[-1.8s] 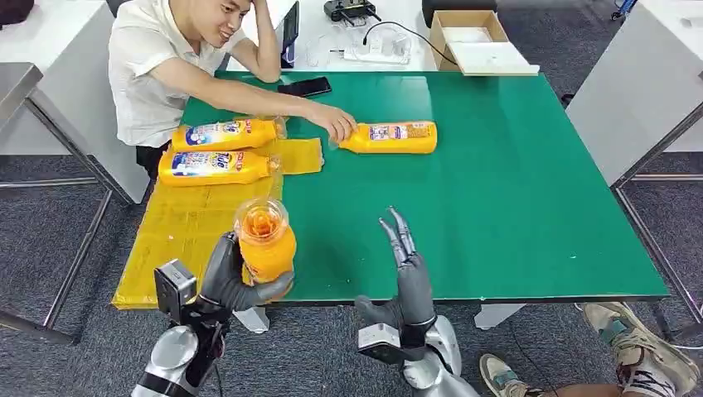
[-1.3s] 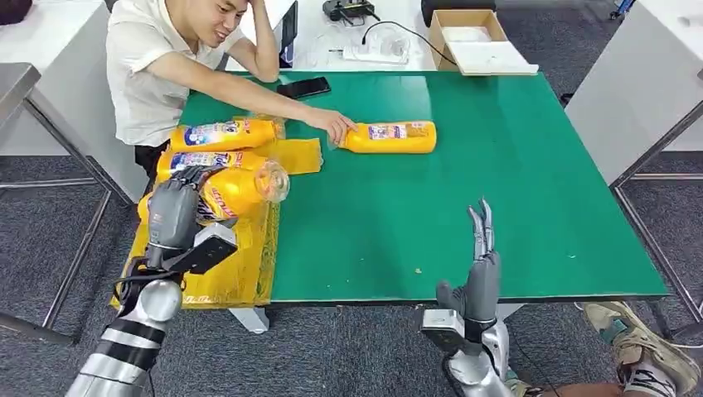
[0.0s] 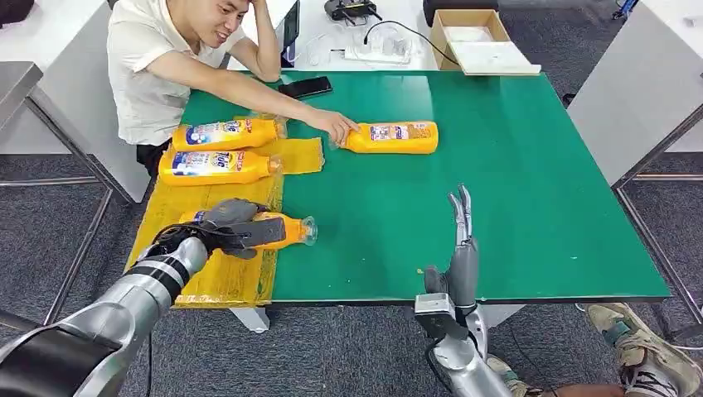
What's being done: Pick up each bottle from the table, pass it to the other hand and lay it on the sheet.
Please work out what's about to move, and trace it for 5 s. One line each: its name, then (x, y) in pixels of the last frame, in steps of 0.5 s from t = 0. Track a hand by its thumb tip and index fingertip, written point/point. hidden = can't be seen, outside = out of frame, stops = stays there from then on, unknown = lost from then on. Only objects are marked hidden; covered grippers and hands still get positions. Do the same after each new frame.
orange detergent bottle: (244, 230) (239, 232) (239, 232) (239, 232) (239, 232) (234, 228) (221, 211) (211, 188) stops
orange detergent bottle: (386, 137) (386, 137) (386, 137) (390, 172) (389, 226) (386, 233) (387, 232) (387, 232) (383, 232) stops
left robot hand: (253, 253)/(264, 209) (248, 259)/(260, 213) (261, 263)/(276, 204) (264, 235)/(256, 167) (247, 223)/(214, 150) (239, 225)/(190, 150) (240, 227)/(189, 150) (243, 225)/(191, 146) (255, 212)/(213, 133) (257, 214)/(220, 136) (257, 214)/(220, 136)
right robot hand: (429, 270)/(450, 194) (426, 265)/(447, 192) (427, 265)/(447, 192) (430, 273)/(448, 201) (422, 278)/(442, 211) (423, 272)/(440, 213) (434, 261)/(442, 202) (431, 260)/(438, 201) (410, 260)/(408, 209) (400, 257)/(395, 208) (400, 257)/(395, 208)
human hand on the left: (333, 139)/(359, 129) (333, 139)/(358, 129) (333, 140)/(358, 130) (332, 175)/(362, 166) (318, 230)/(353, 221) (269, 237)/(307, 230) (217, 225)/(257, 217) (211, 202)/(248, 190) (216, 112)/(245, 101) (215, 127)/(247, 117) (205, 129)/(238, 117)

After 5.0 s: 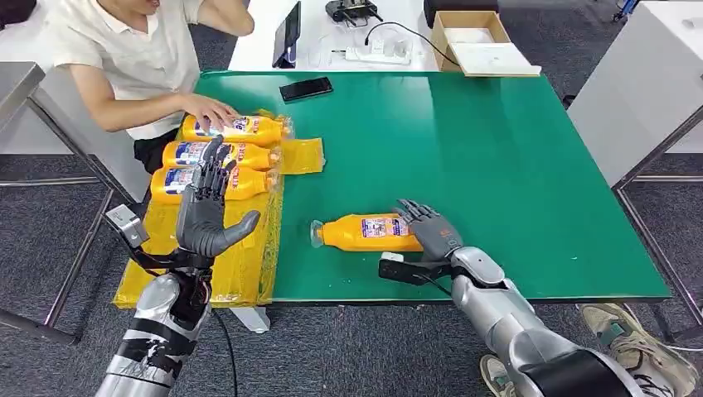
orange detergent bottle: (380, 232) (381, 230) (374, 202) (390, 182) (340, 205) (290, 232) (276, 245) (277, 246) (279, 247) (254, 207) (214, 184)
orange detergent bottle: (235, 129) (239, 122) (239, 120) stops
left robot hand: (257, 214)/(220, 136) (257, 216)/(219, 141) (248, 211)/(204, 144) (277, 241)/(236, 162) (328, 284)/(285, 211) (330, 280)/(285, 200) (323, 279)/(290, 184) (319, 279)/(291, 196) (314, 279)/(292, 207) (280, 235)/(239, 185) (228, 209)/(203, 158)
right robot hand: (400, 257)/(395, 208) (399, 250)/(395, 210) (393, 235)/(399, 190) (399, 228)/(421, 175) (353, 254)/(372, 194) (317, 286)/(326, 217) (306, 301)/(314, 228) (316, 308)/(314, 229) (325, 315)/(314, 230) (366, 315)/(376, 227) (412, 304)/(436, 222)
human hand on the left: (205, 129)/(238, 117) (211, 114)/(244, 109) (213, 112)/(247, 105) (215, 107)/(245, 102) (214, 109)/(247, 103) (223, 103)/(247, 97) (236, 92)/(249, 84) (244, 73)/(255, 67) (251, 53)/(261, 51) stops

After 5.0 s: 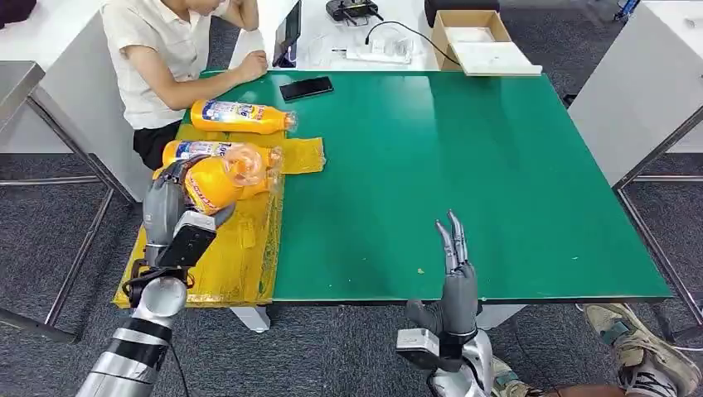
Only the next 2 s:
orange detergent bottle: (214, 184) (211, 216) (221, 229) stops
left robot hand: (228, 209)/(203, 158) (224, 236)/(222, 192) (235, 250)/(243, 207) (240, 252)/(252, 203) (242, 256)/(256, 203)
right robot hand: (412, 304)/(436, 222) (409, 290)/(431, 211) (404, 285)/(423, 207) (407, 282)/(424, 206) (412, 277)/(428, 203)
human hand on the left: (255, 54)/(265, 54) (254, 54)/(265, 54) (256, 51)/(267, 50) (267, 53)/(281, 46) (269, 53)/(282, 46)

